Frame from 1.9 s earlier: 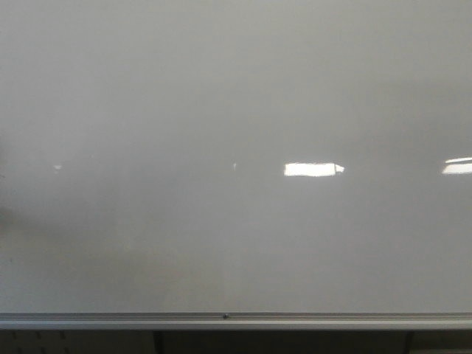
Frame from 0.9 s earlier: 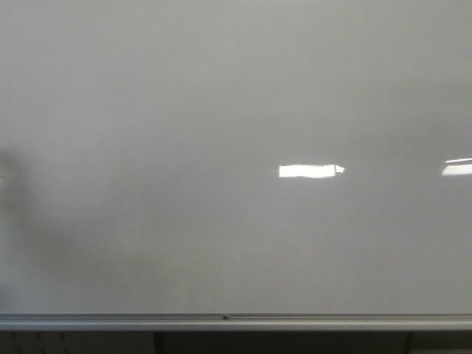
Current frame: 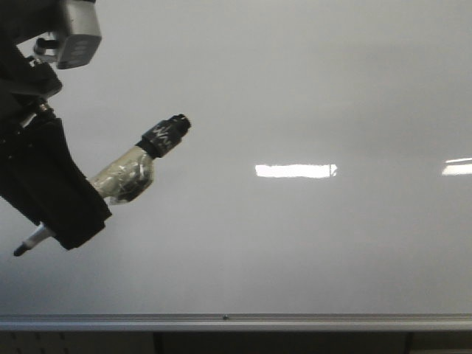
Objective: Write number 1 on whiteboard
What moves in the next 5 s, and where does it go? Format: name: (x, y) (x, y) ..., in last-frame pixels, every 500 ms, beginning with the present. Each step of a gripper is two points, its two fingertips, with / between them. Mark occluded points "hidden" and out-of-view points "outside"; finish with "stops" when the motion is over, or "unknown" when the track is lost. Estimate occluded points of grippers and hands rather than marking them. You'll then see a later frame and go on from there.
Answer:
taped black whiteboard marker: (111, 181) (156, 161) (181, 150) (182, 149) (182, 148) (281, 96) (355, 47) (419, 1) (429, 2) (385, 1) (355, 1)
left gripper: (86, 235)/(97, 218) (125, 226)/(138, 207) (148, 221)/(162, 201) (149, 220)/(163, 200) (150, 220)/(163, 200) (167, 211)/(182, 188) (125, 148)/(135, 126) (71, 75)/(75, 56) outside outside outside
right gripper: outside outside (251, 33)/(274, 105) (205, 77)/(233, 123) (210, 90)/(232, 121) (297, 51)/(314, 70) outside outside outside outside outside

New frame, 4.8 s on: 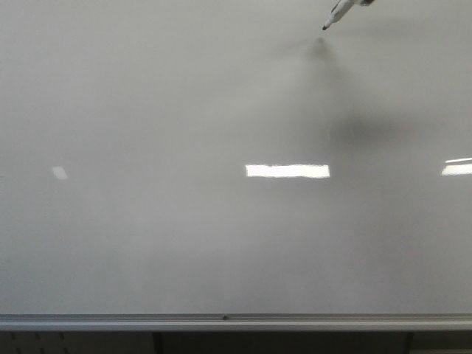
taped black whiteboard marker: (353, 1) (356, 1) (357, 1) (364, 20) (371, 75) (371, 124) hidden hidden hidden (265, 31) (261, 28)
left gripper: outside outside outside outside outside outside outside outside outside (226, 96)/(240, 70) (223, 83)/(235, 59)
right gripper: outside outside outside (361, 0)/(372, 32) (367, 40)/(377, 75) (374, 86)/(380, 126) outside outside outside (332, 16)/(323, 3) (330, 14)/(321, 2)

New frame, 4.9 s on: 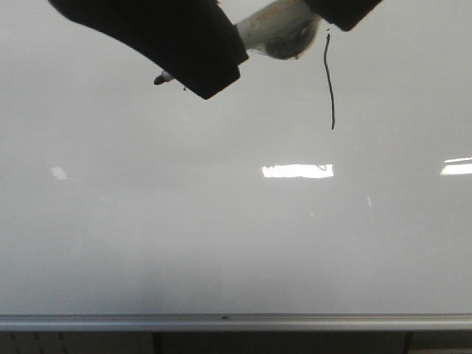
taped black whiteboard marker: (264, 29) (252, 24) (242, 25) (165, 33) hidden hidden hidden hidden hidden hidden hidden
left gripper: (222, 86)/(235, 62) (225, 75)/(235, 52) (212, 78)/(225, 56) (145, 77)/(155, 60) outside outside outside outside outside outside outside
right gripper: (330, 15)/(322, 2) (328, 10)/(317, 0) (320, 5)/(311, 0) outside outside outside outside outside outside outside outside

